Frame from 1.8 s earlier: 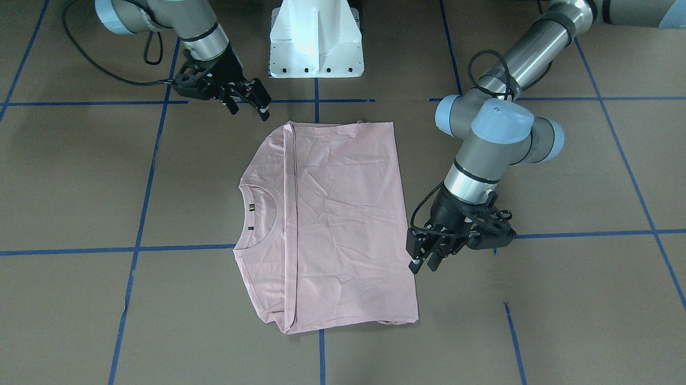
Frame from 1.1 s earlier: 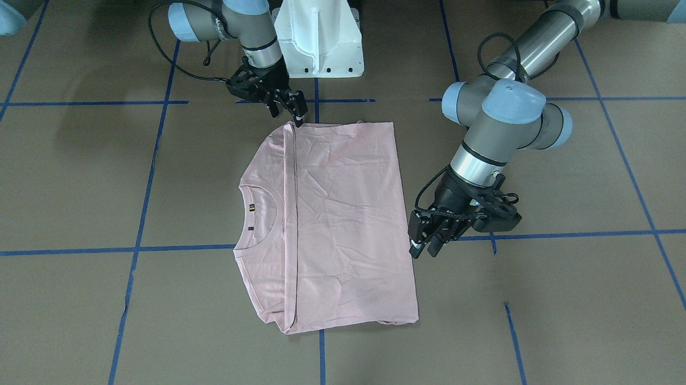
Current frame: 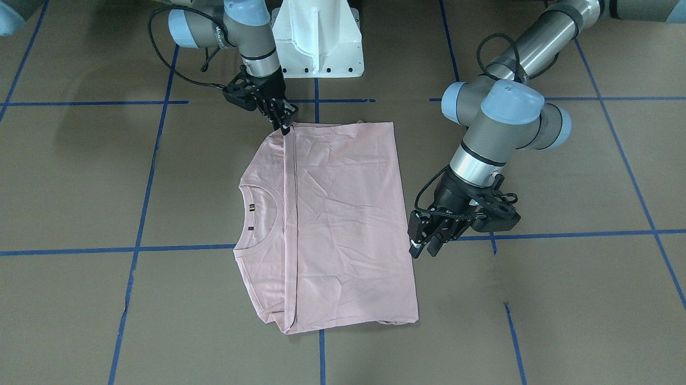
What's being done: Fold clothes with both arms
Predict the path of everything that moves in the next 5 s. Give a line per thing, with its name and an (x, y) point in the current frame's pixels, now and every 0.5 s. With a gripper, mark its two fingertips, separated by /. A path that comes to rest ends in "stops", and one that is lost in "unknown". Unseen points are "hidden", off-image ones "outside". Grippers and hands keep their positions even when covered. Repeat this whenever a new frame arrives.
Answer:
pink T-shirt: (328, 226) (328, 226) (328, 226) (327, 224) (326, 221) (326, 221) (325, 221) (325, 221) (324, 214) (321, 196) (320, 199)
robot's left gripper: (430, 256)/(413, 257) (431, 255)/(414, 256) (428, 204)/(413, 206) (391, 137)/(378, 140) (384, 123)/(372, 129) (389, 124)/(378, 130) (392, 123)/(379, 130) (391, 122)/(380, 129) (383, 124)/(383, 125) (379, 103)/(378, 103) (375, 93)/(375, 94)
robot's right gripper: (289, 137)/(278, 132) (286, 135)/(286, 135) (284, 131)/(284, 131) (278, 123)/(278, 123) (276, 122)/(276, 122) (277, 122)/(276, 121) (277, 121)/(277, 121) (278, 119)/(278, 119) (278, 119)/(277, 119) (271, 108)/(271, 108) (259, 113)/(259, 113)

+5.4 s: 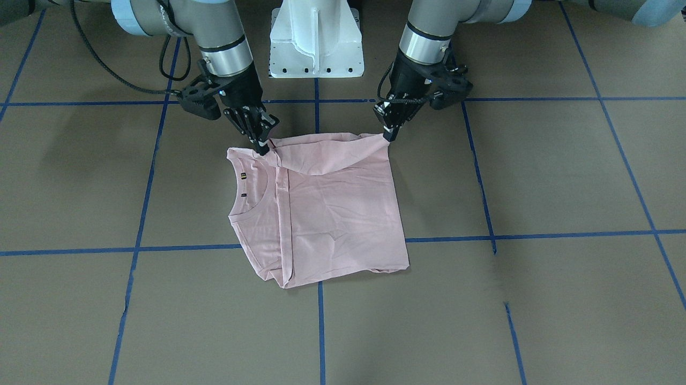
pink T-shirt: (320, 207) (320, 221) (320, 225) stops
robot's left gripper: (388, 141)/(388, 141) (402, 198)/(402, 198) (410, 227)/(409, 227) (428, 271)/(426, 272) (468, 278)/(436, 285) (527, 255)/(488, 254) outside/(659, 210) outside outside outside outside
robot's right gripper: (265, 154)/(265, 154) (270, 211)/(270, 211) (271, 246)/(271, 246) (264, 283)/(260, 281) (239, 326)/(208, 312) (101, 331)/(59, 320) outside outside outside outside outside

